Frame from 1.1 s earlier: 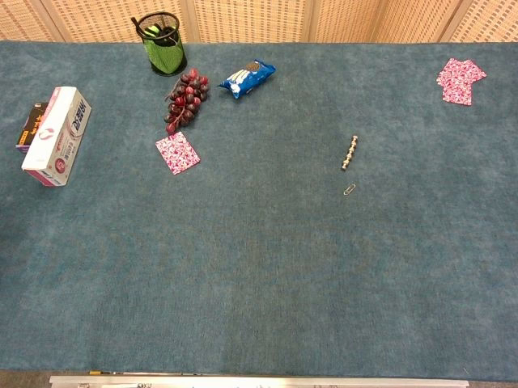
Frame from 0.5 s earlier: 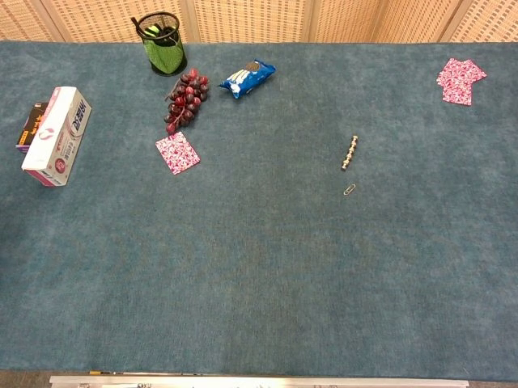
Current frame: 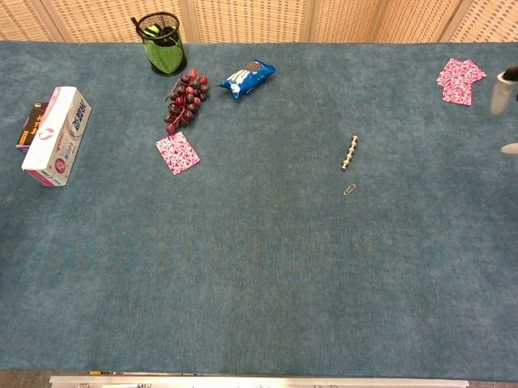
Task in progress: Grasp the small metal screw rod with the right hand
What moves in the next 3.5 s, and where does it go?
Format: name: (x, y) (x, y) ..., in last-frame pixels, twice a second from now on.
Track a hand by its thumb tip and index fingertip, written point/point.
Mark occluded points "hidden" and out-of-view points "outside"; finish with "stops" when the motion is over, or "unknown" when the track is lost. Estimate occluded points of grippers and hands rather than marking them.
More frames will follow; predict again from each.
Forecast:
small metal screw rod: (350, 153) (350, 153) (350, 153) (350, 153) (350, 153) (350, 153) (351, 151) (350, 131)
right robot hand: (502, 150)/(496, 112) (417, 148)/(406, 124) (376, 155)/(366, 140) (362, 163)/(352, 150) (353, 168)/(343, 156) (346, 167)/(339, 159) (346, 166)/(342, 160) (346, 150)/(342, 142)

